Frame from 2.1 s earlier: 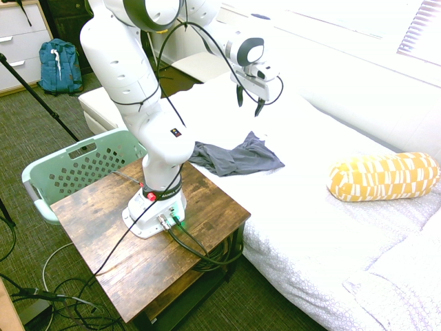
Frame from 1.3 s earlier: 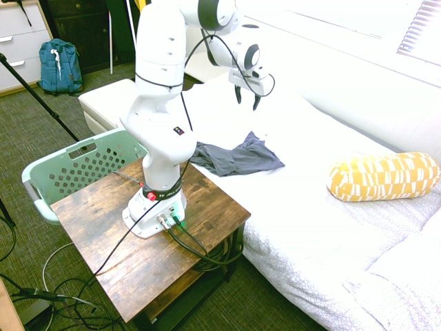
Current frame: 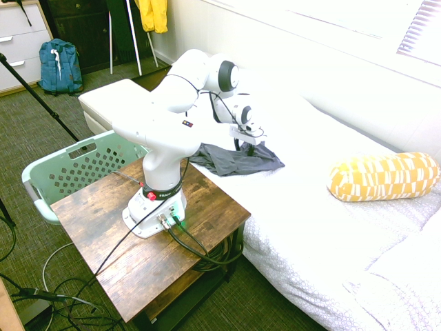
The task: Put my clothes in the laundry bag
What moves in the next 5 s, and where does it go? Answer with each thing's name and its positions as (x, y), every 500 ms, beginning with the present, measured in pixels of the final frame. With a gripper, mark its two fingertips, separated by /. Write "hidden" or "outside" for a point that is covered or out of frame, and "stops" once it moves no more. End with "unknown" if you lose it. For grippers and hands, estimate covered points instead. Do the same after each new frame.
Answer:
grey shirt: (236, 157) (236, 157) (236, 157) (235, 156) (225, 146) (189, 132) (143, 129) (127, 141) (126, 146) (129, 147) (133, 148)
robot gripper: (238, 151)/(249, 157) (239, 152)/(248, 157) (241, 152)/(246, 156) (242, 152)/(244, 153) (231, 128)/(233, 129) (186, 99)/(189, 100) (128, 95)/(131, 96) (111, 118)/(114, 118) (110, 129)/(113, 128) (114, 130)/(117, 130) (122, 130)/(125, 130)

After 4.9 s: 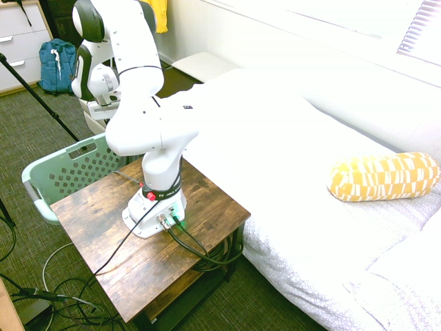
grey shirt: (131, 148) (140, 147) (150, 148) (153, 149) (153, 150) (153, 150) (152, 150) (141, 152) (130, 158) (127, 163) hidden
robot gripper: (117, 132)/(120, 131) (136, 126)/(139, 126) (154, 126)/(157, 126) (162, 128)/(164, 129) (163, 130)/(166, 131) (163, 130)/(166, 131) (161, 130)/(164, 130) (143, 131)/(146, 132) (125, 143)/(127, 144) (117, 141)/(130, 146) (137, 123)/(155, 127)

